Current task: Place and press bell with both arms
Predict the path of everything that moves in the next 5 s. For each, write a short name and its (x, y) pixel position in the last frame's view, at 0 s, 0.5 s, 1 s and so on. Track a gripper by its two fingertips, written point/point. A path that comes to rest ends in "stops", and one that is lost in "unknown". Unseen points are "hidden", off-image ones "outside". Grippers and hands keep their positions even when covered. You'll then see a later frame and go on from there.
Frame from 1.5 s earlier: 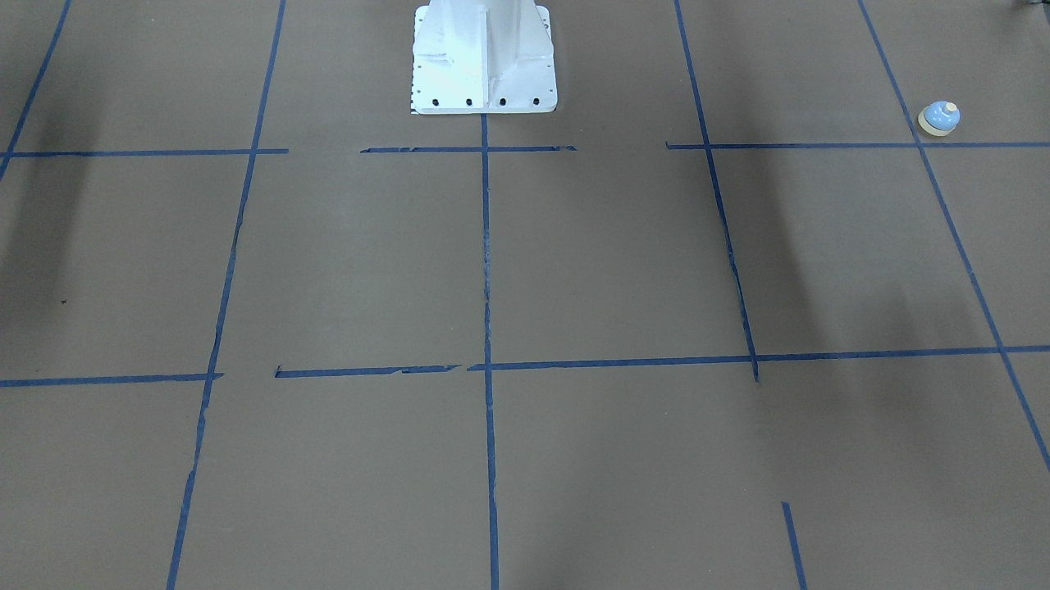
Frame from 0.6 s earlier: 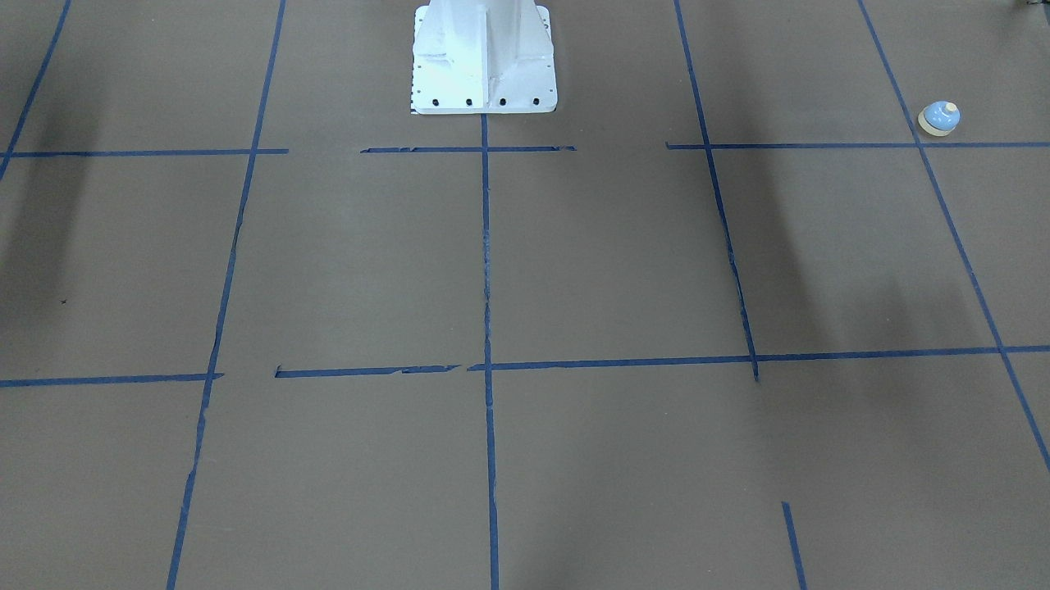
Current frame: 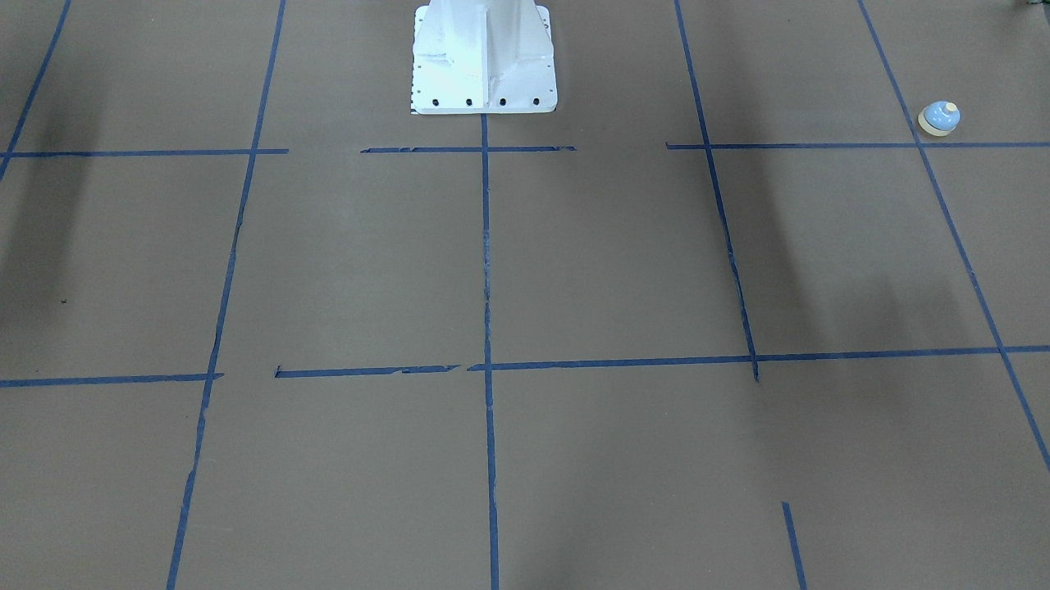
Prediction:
small light blue bell: (938, 118) (938, 118) (938, 118) (938, 118) (938, 118) (938, 118) (938, 118) (937, 119) (913, 125) (861, 136) (729, 190)
robot's left gripper: outside outside (1028, 145)/(977, 139) (988, 146)/(941, 137) (972, 133)/(927, 123) (964, 128)/(920, 118) (961, 127)/(918, 116) (954, 126)/(915, 117) (936, 132)/(906, 124) (859, 148)/(831, 136) (744, 203)/(713, 191)

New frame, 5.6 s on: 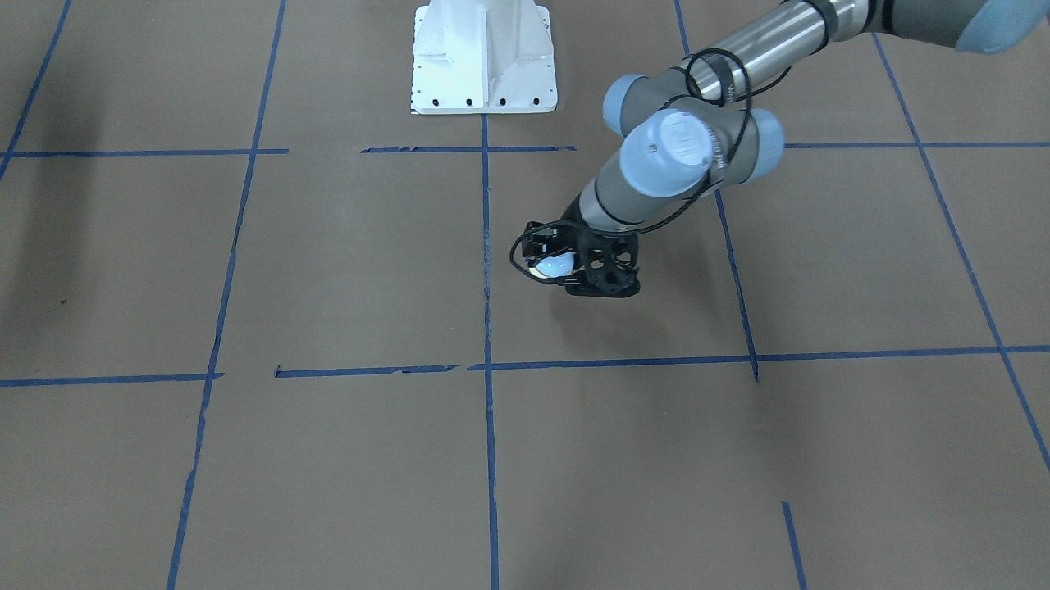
small light blue bell: (555, 264) (500, 283) (482, 297) (484, 304) stops
robot's left gripper: (574, 264)/(536, 261) (504, 283)/(464, 284) (503, 295)/(463, 298) (510, 297)/(461, 300) (526, 299)/(465, 303) (674, 247)/(609, 245) (900, 200)/(829, 188) (996, 172)/(927, 157) stops
robot's right gripper: outside outside outside outside outside outside outside (117, 211)/(44, 226) (370, 251)/(322, 254) (469, 296)/(469, 296) (488, 303)/(488, 303)

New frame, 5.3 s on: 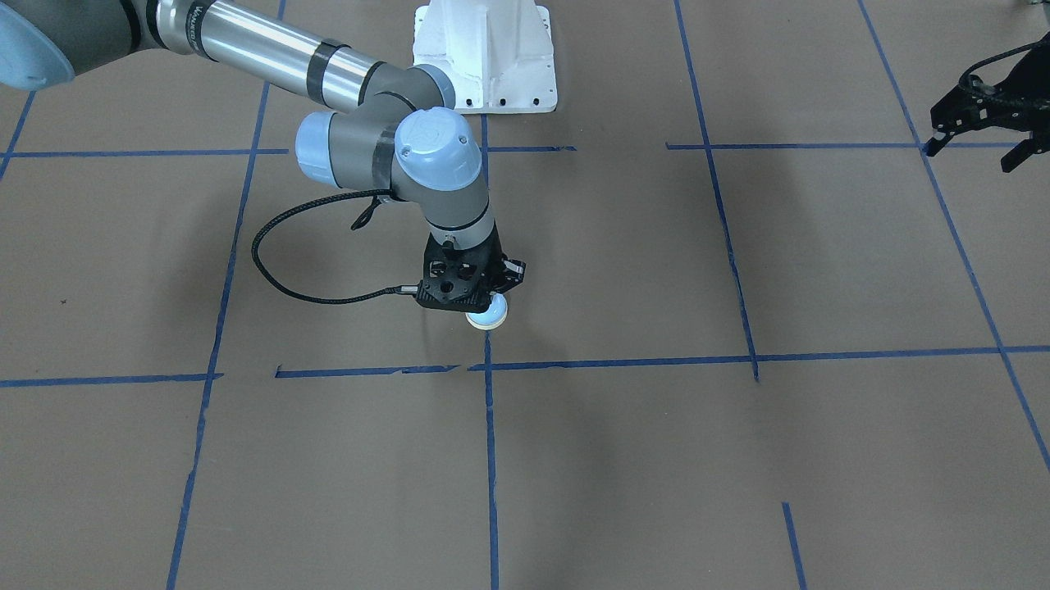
robot's left gripper: (1000, 167)/(931, 152) (1000, 167)/(931, 152) (999, 167)/(931, 152) (1000, 167)/(932, 153) (1012, 161)/(945, 147) outside/(995, 120) outside/(1034, 120) outside/(1041, 123) outside/(1044, 130) outside outside
robot's right gripper: (487, 305)/(487, 305) (486, 305)/(486, 305) (481, 302)/(481, 302) (359, 265)/(358, 265) (116, 245)/(75, 248) outside outside outside outside outside outside

